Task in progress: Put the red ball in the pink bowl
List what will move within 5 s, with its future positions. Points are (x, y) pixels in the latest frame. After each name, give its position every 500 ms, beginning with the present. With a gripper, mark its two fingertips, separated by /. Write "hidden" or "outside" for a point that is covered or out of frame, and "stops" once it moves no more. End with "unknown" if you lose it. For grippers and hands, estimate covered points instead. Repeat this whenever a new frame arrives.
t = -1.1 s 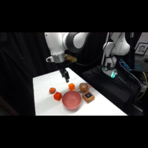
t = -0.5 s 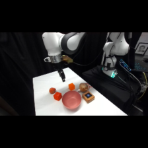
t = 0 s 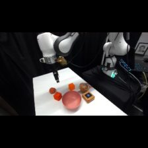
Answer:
red patterned ball: (52, 91) (52, 91) (52, 91) (52, 91) (52, 91) (52, 91) (52, 91) (52, 91) (52, 89) (50, 84) (51, 82)
black robot gripper: (58, 82)/(58, 77) (53, 86)/(53, 81) (50, 89)/(52, 83) (51, 91)/(53, 85) (51, 92)/(53, 86) (51, 92)/(53, 87) (52, 92)/(53, 88) (51, 91)/(53, 89) (51, 89)/(52, 87) (50, 85)/(51, 83) (50, 83)/(51, 80)

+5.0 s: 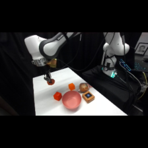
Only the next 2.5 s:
red patterned ball: (51, 82) (58, 84) (67, 88) (72, 93) (74, 95) (76, 100)
black robot gripper: (50, 83)/(51, 80) (57, 85)/(58, 82) (67, 89)/(66, 86) (72, 93)/(71, 90) (74, 95)/(72, 92) (77, 97)/(71, 92)

